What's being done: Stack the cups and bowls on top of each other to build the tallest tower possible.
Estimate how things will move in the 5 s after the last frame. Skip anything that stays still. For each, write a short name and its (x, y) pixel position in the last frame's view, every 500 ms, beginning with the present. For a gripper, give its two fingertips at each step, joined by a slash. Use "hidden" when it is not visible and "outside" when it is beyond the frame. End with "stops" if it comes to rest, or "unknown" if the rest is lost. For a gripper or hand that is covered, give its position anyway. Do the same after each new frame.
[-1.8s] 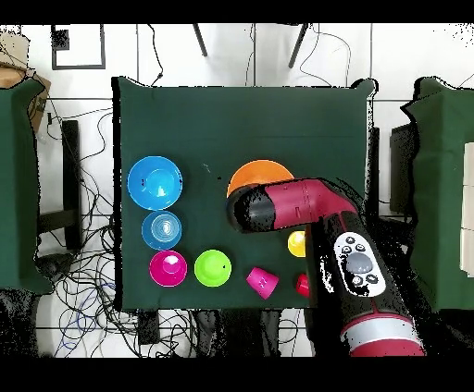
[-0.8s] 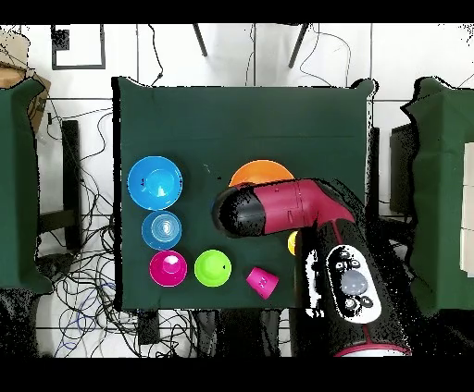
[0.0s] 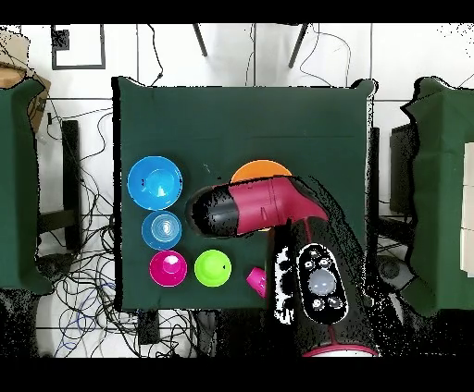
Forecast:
gripper: (232, 201)/(248, 200) (212, 200)/(228, 199) (198, 195)/(214, 195) (191, 190)/(207, 191) (187, 180)/(203, 182) (185, 171)/(201, 173) (184, 166)/(199, 169) (183, 169)/(198, 172) (181, 177)/(195, 179) (180, 176)/(194, 179) (175, 173)/(189, 176)

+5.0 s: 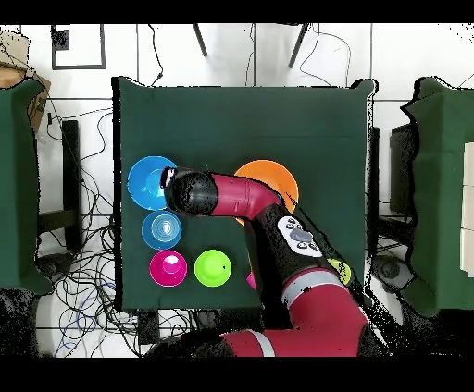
large blue bowl: (155, 183) (155, 183) (155, 183) (155, 183) (155, 183) (155, 183) (159, 187) (161, 187) (164, 186) stops
gripper: (175, 173)/(190, 176) (169, 176)/(184, 179) (170, 181)/(184, 184) (173, 189)/(187, 191) (173, 191)/(187, 194) (179, 193)/(192, 196) (182, 194)/(196, 197) (185, 196)/(199, 199) (189, 193)/(198, 195) (194, 189)/(194, 189) (195, 188)/(195, 188)

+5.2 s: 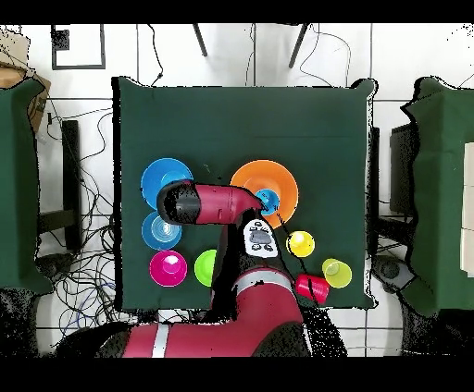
large blue bowl: (167, 184) (169, 182) (170, 181) (170, 182) (180, 183) (194, 183) (200, 186) (198, 191) (204, 199) (215, 208) (217, 215)
gripper: (195, 188)/(195, 188) (196, 185)/(196, 185) (199, 184)/(199, 184) (199, 186)/(199, 186) (208, 187)/(208, 187) (226, 189)/(226, 189) (230, 193)/(230, 193) (229, 199)/(229, 199) (236, 209)/(236, 209) (249, 216)/(249, 216) (250, 220)/(250, 220)

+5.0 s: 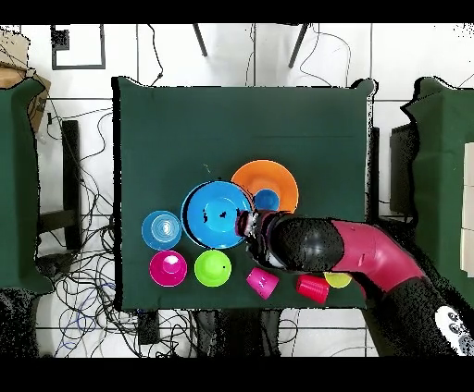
large blue bowl: (217, 215) (207, 212) (204, 215) (207, 211) (209, 210) (214, 211) (231, 215) (245, 212) (253, 208) (259, 210) (258, 210)
gripper: (250, 220)/(250, 220) (242, 216)/(242, 216) (239, 215)/(239, 215) (244, 210)/(244, 210) (246, 206)/(246, 206) (251, 208)/(251, 208) (266, 213)/(266, 213) (280, 208)/(280, 208) (287, 205)/(287, 205) (296, 207)/(296, 207) (295, 206)/(295, 206)

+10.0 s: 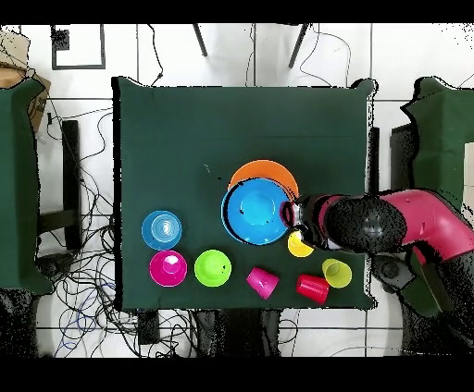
large blue bowl: (256, 211) (257, 211) (258, 205) (261, 202) (262, 202) (266, 201) (270, 200) (270, 200) (269, 200) (262, 197) (258, 195)
gripper: (289, 205)/(289, 205) (288, 204)/(288, 204) (289, 196)/(289, 196) (292, 193)/(292, 193) (292, 193)/(292, 193) (296, 191)/(296, 191) (300, 189)/(300, 189) (301, 189)/(301, 189) (299, 189)/(299, 189) (291, 185)/(291, 185) (286, 182)/(286, 182)

